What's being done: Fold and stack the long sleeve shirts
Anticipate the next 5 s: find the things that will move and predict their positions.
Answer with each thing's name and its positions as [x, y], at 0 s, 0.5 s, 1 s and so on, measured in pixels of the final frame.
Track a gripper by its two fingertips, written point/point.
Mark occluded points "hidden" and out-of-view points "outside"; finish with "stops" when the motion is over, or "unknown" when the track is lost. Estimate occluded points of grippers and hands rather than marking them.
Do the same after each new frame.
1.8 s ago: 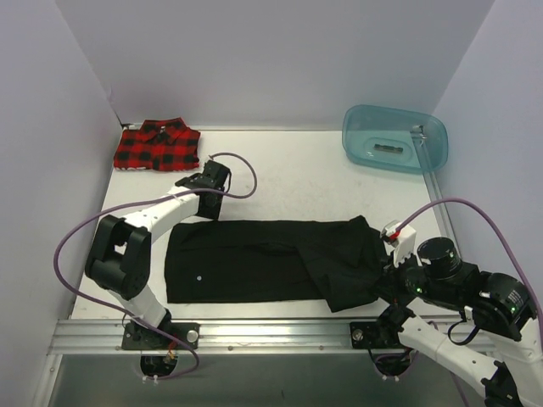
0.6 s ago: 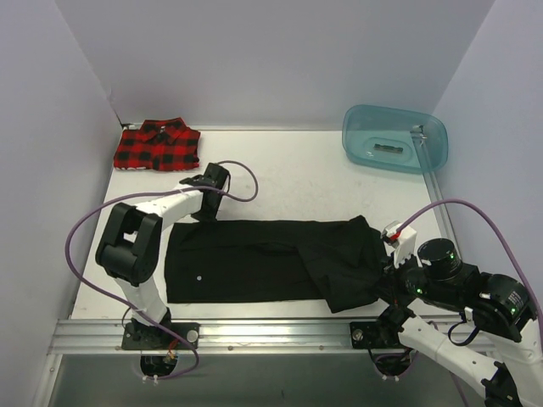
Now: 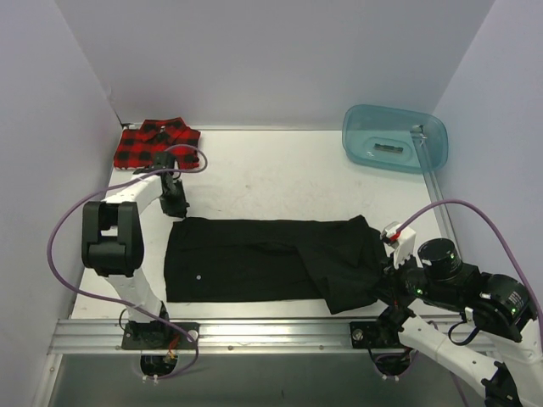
robot's left gripper: [184, 217]/[185, 217] [170, 219]/[187, 209] [175, 210]/[201, 205] [179, 218]/[205, 214] [221, 235]/[241, 234] [245, 235]/[246, 235] [209, 223]/[213, 222] [175, 245]/[198, 233] [191, 262]/[209, 255] [186, 264]/[204, 255] [186, 262]/[204, 253]
robot's right gripper: [369, 290]/[371, 289] [367, 292]/[369, 290] [326, 256]/[328, 254] [260, 225]/[269, 214] [307, 228]/[324, 220] [325, 254]/[343, 249] [326, 248]/[344, 244] [326, 248]/[343, 244] [324, 254]/[342, 250] [319, 256]/[332, 254] [325, 267]/[331, 268]

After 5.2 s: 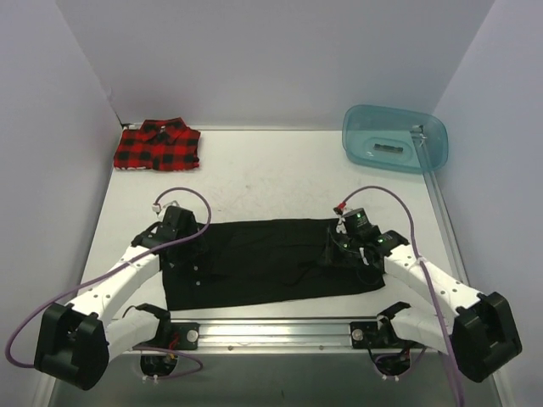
robot's left gripper: [186, 258]/[205, 248] [194, 256]/[211, 249] [198, 253]/[213, 249] [201, 245]/[214, 242] [210, 247]/[212, 247] [202, 233]/[202, 233] [188, 234]/[188, 234] [182, 235]/[209, 227] [202, 268]/[220, 262] [198, 265]/[220, 256] [195, 262]/[215, 252]
robot's right gripper: [318, 262]/[325, 263] [307, 258]/[315, 261] [309, 257]/[315, 260] [309, 257]/[315, 260] [309, 257]/[315, 260] [310, 257]/[316, 260] [312, 257]/[320, 260] [315, 237]/[328, 239] [332, 240]/[338, 244] [323, 231]/[330, 235] [296, 264]/[303, 267]

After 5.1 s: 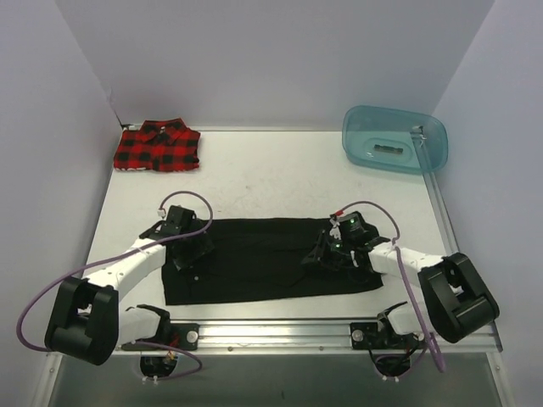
black long sleeve shirt: [271, 259] [271, 258] [269, 255] [248, 243] stops
robot's left gripper: [194, 262]/[213, 250] [191, 236]/[213, 225] [193, 238]/[206, 227] [176, 252]/[191, 233] [224, 203]/[247, 199] [259, 188]/[276, 191] [272, 190]/[285, 193] [276, 189]/[282, 191] [275, 185]/[275, 185] [269, 184]/[271, 184] [266, 164]/[281, 164]
robot's right gripper: [302, 262]/[309, 266] [336, 250]/[346, 253] [332, 250]/[339, 252] [312, 185]/[319, 187] [301, 164]/[309, 166] [300, 174]/[307, 176] [304, 173]/[311, 175] [302, 176]/[308, 178] [306, 177]/[308, 178] [306, 175]/[309, 177] [318, 159]/[328, 164]

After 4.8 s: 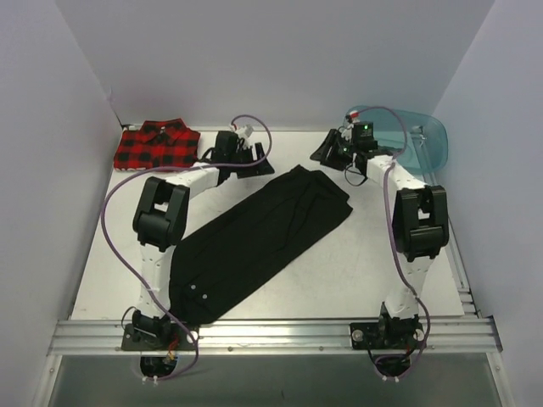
black long sleeve shirt: [248, 243] [248, 242] [246, 242] [246, 242] [246, 240] [247, 240] [260, 231] [278, 218] [278, 218] [282, 213] [283, 213]
robot's left gripper: [259, 173]/[274, 171] [288, 162]/[297, 164] [294, 176]/[300, 176] [275, 165]/[283, 164] [232, 163]/[257, 159] [194, 264]/[217, 259] [208, 260]/[228, 251] [257, 252]/[278, 243] [222, 254]/[243, 248] [229, 257]/[250, 252] [230, 255]/[251, 255]
robot's right gripper: [312, 158]/[321, 162] [309, 209]/[319, 214] [303, 223]/[311, 228] [308, 224]/[317, 229] [325, 212]/[330, 214] [314, 230]/[318, 231] [300, 199]/[305, 200] [307, 175]/[321, 175] [296, 240]/[308, 239] [299, 242]/[310, 241] [280, 250]/[294, 243]

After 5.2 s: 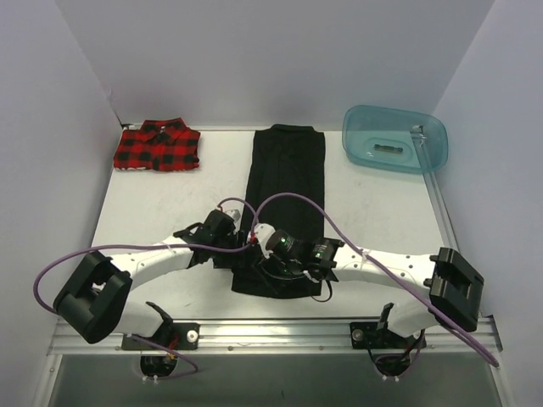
robot's left gripper: [235, 265]/[250, 265] [225, 263]/[241, 256] [199, 257]/[214, 245] [199, 258]/[215, 246] [226, 248]/[241, 242] [229, 252]/[236, 249] [243, 254]/[254, 253] [253, 252]/[254, 252] [248, 265]/[250, 265] [231, 273]/[243, 271] [242, 262]/[251, 261]
robot's right gripper: [268, 281]/[280, 266] [258, 298]/[265, 274] [244, 292]/[250, 269] [254, 273]/[255, 270] [262, 252]/[263, 250] [264, 250]/[266, 248] [265, 248]/[267, 246] [265, 248]/[266, 246] [266, 249]/[268, 247] [263, 258]/[264, 255] [263, 258]/[264, 255]

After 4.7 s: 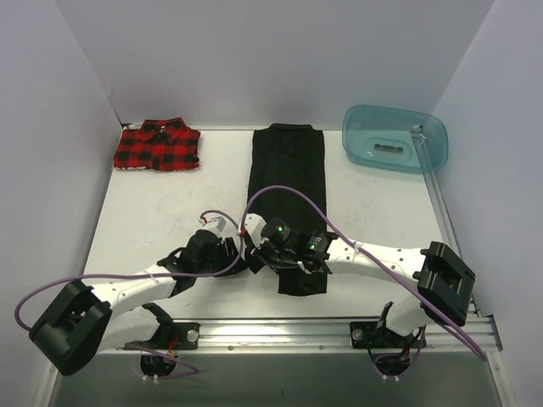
black long sleeve shirt: [288, 209] [287, 209] [286, 209] [284, 214] [281, 218] stops
robot's left gripper: [236, 266]/[247, 265] [248, 263]/[248, 263] [250, 261]/[250, 261] [261, 286]/[261, 286] [253, 286]/[257, 288] [229, 274]/[239, 272] [227, 273]/[235, 271] [228, 285]/[236, 283] [237, 301]/[237, 301] [228, 280]/[241, 277] [219, 278]/[239, 273]
robot's right gripper: [263, 258]/[264, 255] [263, 257]/[264, 255] [265, 254]/[267, 251] [260, 254]/[263, 249] [256, 276]/[265, 260] [281, 262]/[293, 251] [256, 259]/[266, 251] [232, 265]/[241, 259] [229, 258]/[238, 254] [243, 252]/[255, 246] [293, 256]/[319, 258]

